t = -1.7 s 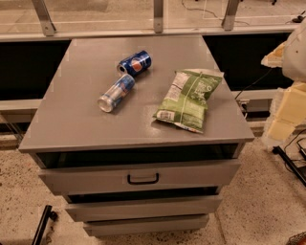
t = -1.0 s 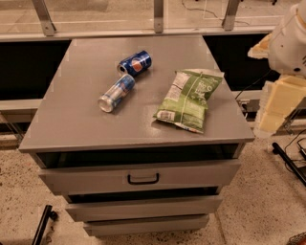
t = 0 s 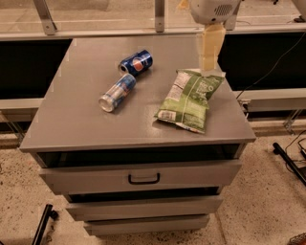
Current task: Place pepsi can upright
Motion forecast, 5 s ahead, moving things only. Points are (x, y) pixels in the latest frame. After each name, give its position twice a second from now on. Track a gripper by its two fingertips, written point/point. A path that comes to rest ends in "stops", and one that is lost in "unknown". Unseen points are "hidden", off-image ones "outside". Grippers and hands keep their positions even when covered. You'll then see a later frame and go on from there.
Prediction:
robot gripper: (207, 75)/(176, 10) (191, 73)/(164, 12) (176, 71)/(151, 15) (165, 71)/(141, 18) (161, 73)/(137, 20) (157, 75)/(134, 22) (154, 76)/(129, 26) (152, 78)/(124, 30) (150, 79)/(121, 32) (148, 80)/(116, 35) (146, 82)/(113, 37)

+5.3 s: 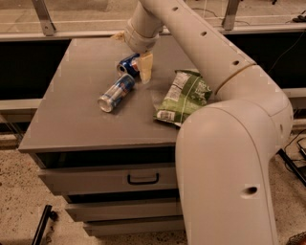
robot gripper: (145, 83)/(110, 38) (136, 78)/(113, 53) (131, 76)/(115, 60) (129, 76)/(112, 59) (130, 77)/(111, 60) (132, 79)/(112, 61) (134, 80)/(113, 62) (135, 82)/(114, 63) (135, 80)/(117, 67) (135, 79)/(119, 65) (136, 77)/(122, 60)

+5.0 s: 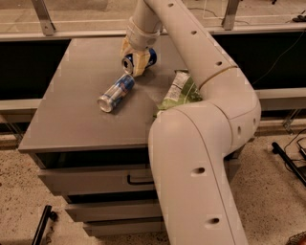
blue Pepsi can: (139, 61) (147, 50) (155, 43) (153, 41) (150, 39) (146, 41) (141, 51) (134, 63) (127, 75) (122, 83) (121, 87)
robot gripper: (136, 77)/(122, 60) (140, 65)/(130, 47) (144, 54)/(138, 37) (139, 47)/(138, 30) (135, 41)/(137, 23) (129, 40)/(135, 21) (123, 48)/(129, 30) (116, 60)/(123, 42) (109, 71)/(118, 53) (104, 80)/(114, 62) (104, 83)/(113, 65)

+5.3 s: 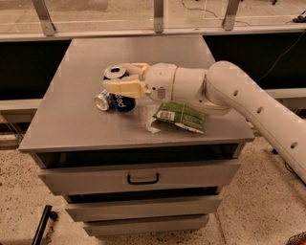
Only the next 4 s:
blue Pepsi can: (120, 89) (122, 90) (125, 91) (126, 93) stops
robot gripper: (103, 86)/(113, 67) (106, 86)/(116, 68) (109, 88)/(119, 69) (112, 89)/(121, 71) (113, 90)/(122, 72) (114, 91)/(123, 74) (113, 93)/(124, 74) (110, 101)/(126, 69) (108, 104)/(130, 62)

